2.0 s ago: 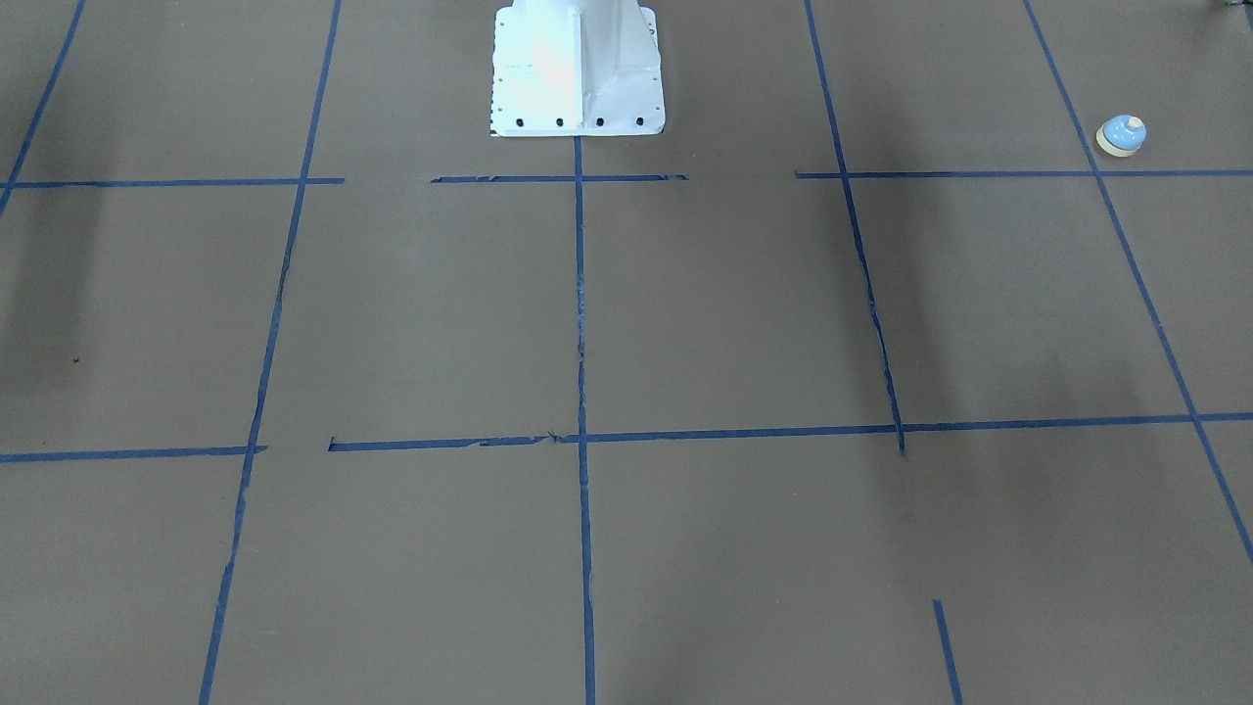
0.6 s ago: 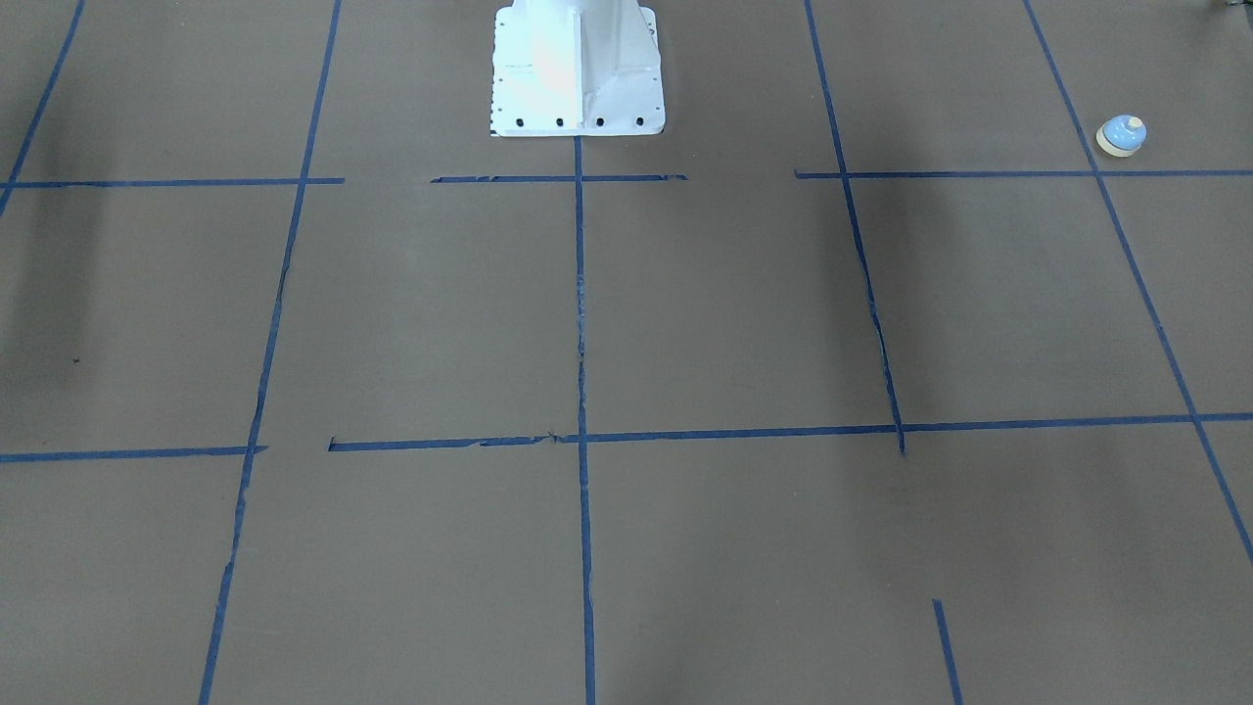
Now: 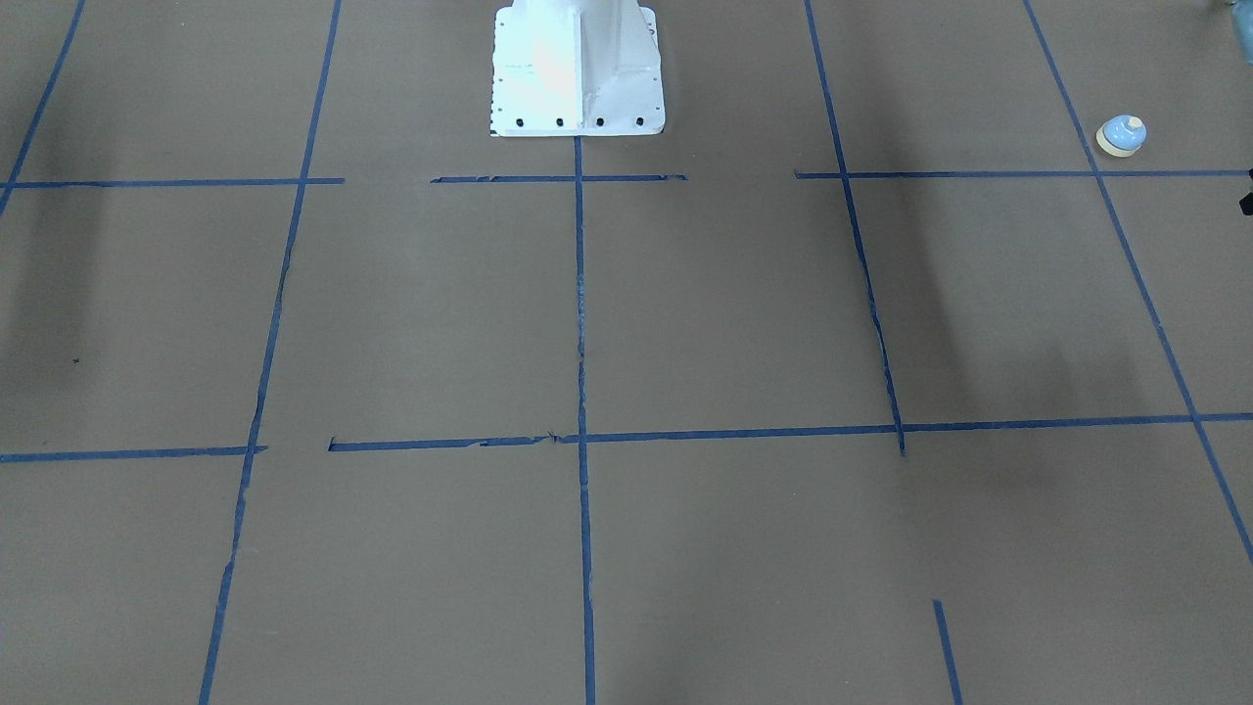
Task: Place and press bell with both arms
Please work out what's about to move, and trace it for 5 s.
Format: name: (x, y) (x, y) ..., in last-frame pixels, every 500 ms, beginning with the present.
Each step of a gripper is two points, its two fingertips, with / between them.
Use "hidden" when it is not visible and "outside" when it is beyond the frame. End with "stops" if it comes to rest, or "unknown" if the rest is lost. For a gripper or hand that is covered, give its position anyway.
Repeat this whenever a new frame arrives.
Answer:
robot's left gripper: outside/(1248, 212) (1237, 187)/(1173, 183) (1190, 165)/(1130, 157) (1188, 155)/(1130, 147) (1181, 151)/(1123, 142) (1171, 143)/(1115, 133) (1163, 134)/(1109, 123) (1163, 131)/(1109, 121) (1159, 131)/(1105, 120) stops

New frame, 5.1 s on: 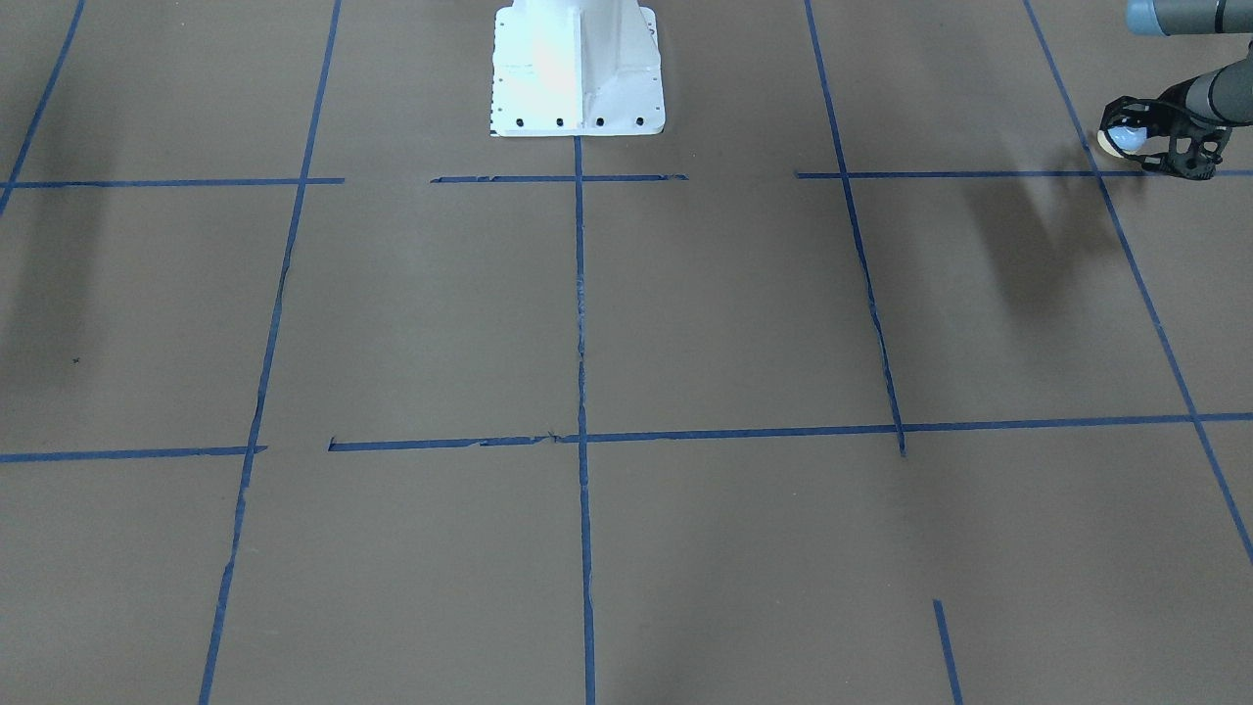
blue and cream bell: (1122, 137) (1139, 158) (1155, 179) (1162, 203) (1060, 255) (958, 307) (795, 331) (679, 348) (585, 362) stops
robot's left gripper: (1148, 131)/(1105, 122) (1137, 136)/(1101, 127) (1162, 154)/(1123, 146) (1187, 203)/(1143, 195) (1154, 275)/(1106, 269) (995, 311)/(945, 307) (815, 318)/(767, 323) (665, 352)/(618, 364) (605, 357)/(560, 368) stops

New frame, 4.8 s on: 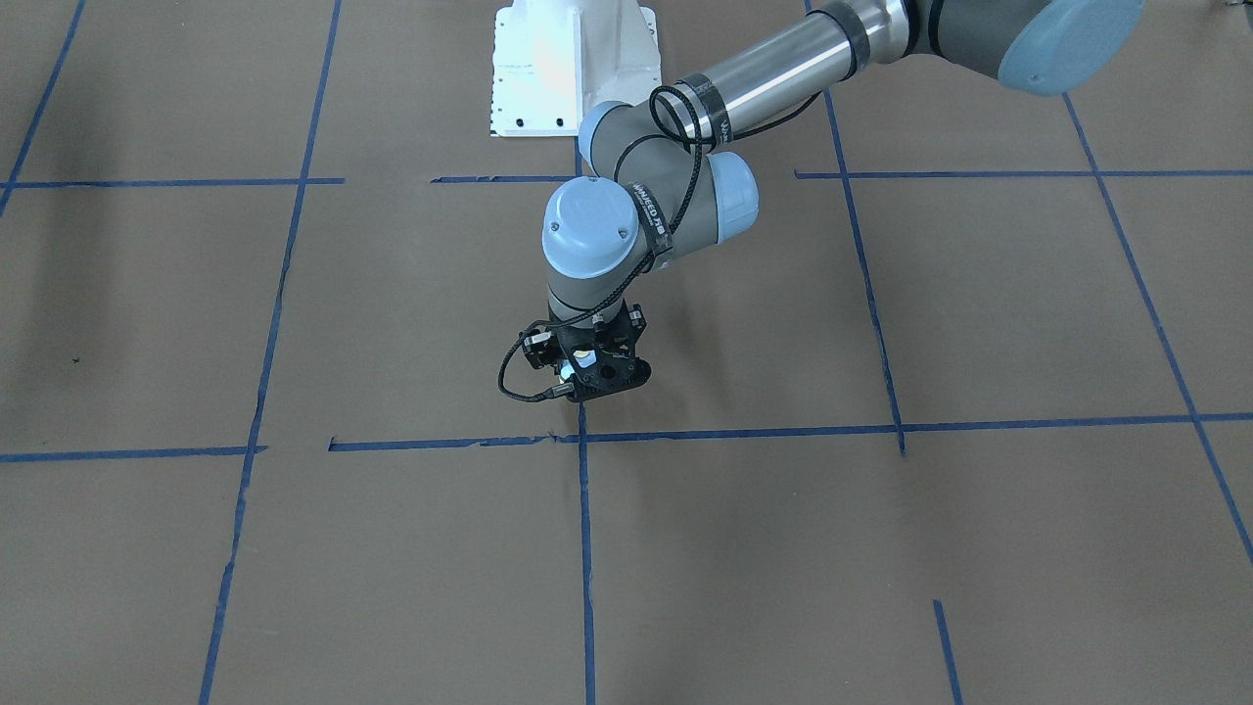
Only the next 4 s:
blue and cream bell: (582, 362) (582, 362) (582, 362) (581, 362) (567, 355) (519, 331) (529, 335) stops
robot's left gripper: (604, 353)/(560, 364) (606, 354)/(562, 365) (606, 354)/(561, 365) (605, 354)/(560, 365) (606, 352)/(555, 364) (608, 348)/(542, 363) (608, 349)/(542, 364) (607, 348)/(539, 362) (660, 345)/(589, 352)

